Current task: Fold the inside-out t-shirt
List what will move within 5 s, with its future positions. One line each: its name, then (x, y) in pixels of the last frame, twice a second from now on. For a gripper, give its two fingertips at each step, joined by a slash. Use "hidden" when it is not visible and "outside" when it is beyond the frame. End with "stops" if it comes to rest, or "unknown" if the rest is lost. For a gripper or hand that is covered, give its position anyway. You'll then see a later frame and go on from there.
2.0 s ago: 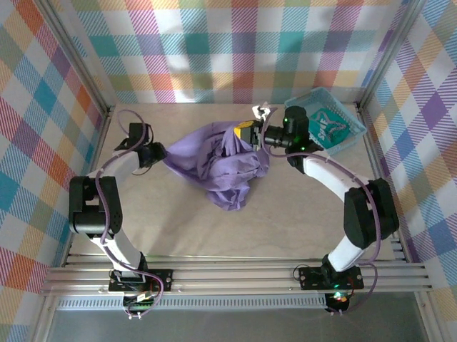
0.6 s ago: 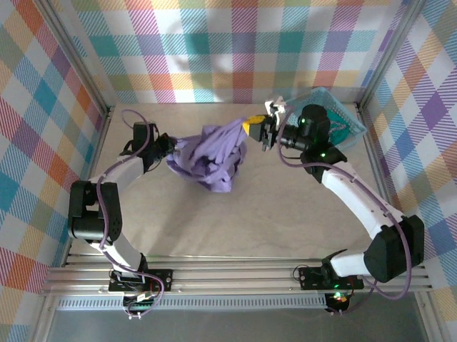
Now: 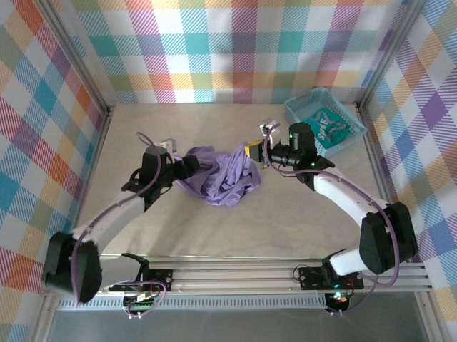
purple t-shirt: (220, 175) (218, 175) (227, 161) (230, 156) (227, 164) (225, 172) (223, 174) (223, 157) (222, 167) (222, 181) (223, 180)
robot's left gripper: (180, 164)/(195, 160) (214, 184)/(226, 188) (224, 142)/(224, 142) (208, 109)/(208, 109) (209, 105)/(209, 105) (200, 127)/(200, 127) (198, 127)/(198, 127) (161, 110)/(162, 110) (159, 135)/(159, 135) (179, 143)/(179, 143) (180, 141)/(180, 141)
robot's right gripper: (247, 147)/(247, 147) (246, 144)/(246, 144) (247, 121)/(247, 121) (251, 104)/(251, 104) (259, 80)/(259, 80) (240, 144)/(248, 140) (230, 198)/(239, 193) (262, 154)/(262, 154) (279, 171)/(279, 171) (248, 182)/(259, 174) (225, 182)/(232, 172)

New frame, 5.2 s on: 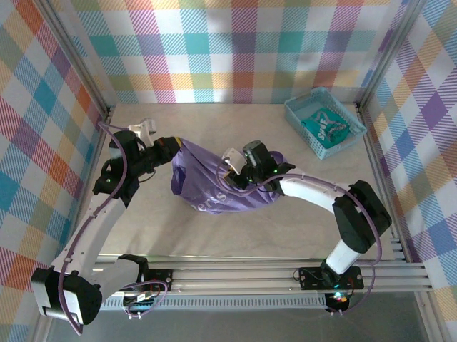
purple t-shirt: (223, 180) (230, 182) (233, 182) (236, 177) (238, 177) (238, 178) (237, 180) (236, 181) stops
robot's left gripper: (180, 141)/(180, 141) (168, 136)/(174, 134) (201, 169)/(216, 169) (222, 182)/(223, 182) (215, 169)/(225, 172) (234, 162)/(237, 163) (231, 152)/(231, 152) (226, 155)/(226, 155) (221, 153)/(221, 153) (209, 147)/(211, 147) (196, 160)/(211, 161)
robot's right gripper: (226, 176)/(229, 172) (231, 158)/(231, 158) (230, 157)/(230, 157) (242, 136)/(242, 136) (243, 141)/(243, 141) (244, 144)/(244, 144) (248, 146)/(253, 144) (243, 173)/(253, 163) (235, 169)/(235, 169) (238, 166)/(238, 166) (236, 165)/(236, 165)

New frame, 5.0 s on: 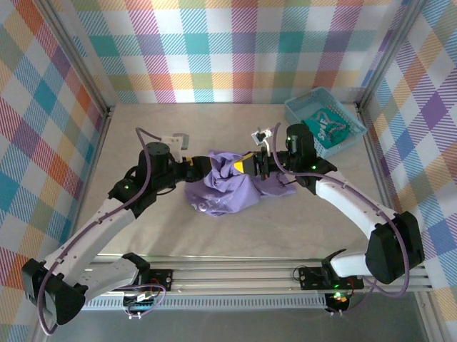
robot's left gripper: (196, 160)/(210, 160) (210, 164)/(220, 164) (220, 160)/(220, 160) (218, 157)/(219, 157) (218, 157)/(218, 157) (218, 158)/(218, 158) (218, 158)/(218, 158) (212, 159)/(213, 159) (182, 166)/(196, 166) (210, 176)/(218, 179) (209, 171)/(217, 172)
robot's right gripper: (236, 165)/(236, 165) (236, 163)/(236, 163) (238, 153)/(238, 152) (246, 163)/(254, 158) (224, 178)/(230, 172) (222, 172)/(228, 165) (222, 167)/(223, 165) (227, 168)/(227, 168) (221, 161)/(221, 161) (223, 156)/(223, 156) (224, 156)/(224, 156)

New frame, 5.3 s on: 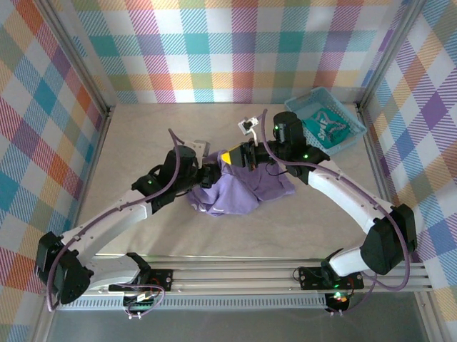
robot's left gripper: (211, 168)/(219, 169) (222, 170)/(222, 170) (228, 173)/(228, 173) (222, 169)/(222, 170) (221, 170)/(221, 170) (212, 166)/(216, 167) (197, 172)/(210, 176) (231, 169)/(231, 169) (226, 166)/(226, 167) (219, 160)/(219, 160) (218, 160)/(218, 160)
robot's right gripper: (223, 156)/(223, 156) (241, 150)/(241, 150) (243, 155)/(245, 154) (249, 175)/(255, 168) (231, 178)/(235, 167) (230, 165)/(230, 165) (220, 153)/(220, 153) (226, 146)/(226, 146) (243, 164)/(251, 160) (237, 177)/(245, 172) (231, 174)/(238, 170)

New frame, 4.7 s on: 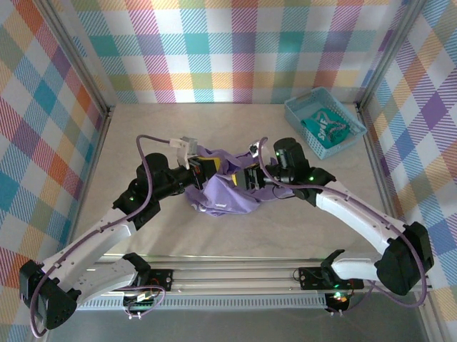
robot's left gripper: (218, 159)/(218, 159) (218, 160)/(218, 160) (218, 160)/(218, 160) (218, 160)/(218, 160) (218, 161)/(218, 161) (215, 169)/(218, 170) (198, 182)/(213, 187) (216, 185)/(227, 185) (223, 187)/(228, 186) (221, 185)/(224, 184) (218, 182)/(218, 182)
robot's right gripper: (233, 177)/(241, 173) (235, 174)/(243, 170) (232, 177)/(238, 174) (227, 174)/(234, 173) (229, 170)/(233, 169) (240, 162)/(240, 162) (244, 168)/(244, 168) (247, 174)/(247, 174) stops

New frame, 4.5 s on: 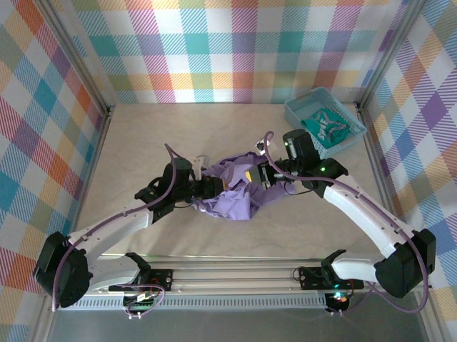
robot's left gripper: (221, 185)/(224, 184) (217, 182)/(218, 182) (211, 171)/(211, 171) (211, 168)/(211, 168) (211, 168)/(211, 168) (208, 168)/(208, 168) (202, 168)/(202, 168) (204, 174)/(204, 174) stops
robot's right gripper: (248, 174)/(248, 174) (248, 175)/(248, 175) (247, 176)/(251, 174) (247, 180)/(256, 175) (239, 182)/(248, 179) (245, 181)/(245, 181) (253, 174)/(253, 174) (248, 180)/(248, 180) (240, 187)/(246, 186) (239, 184)/(247, 183) (241, 180)/(242, 180)

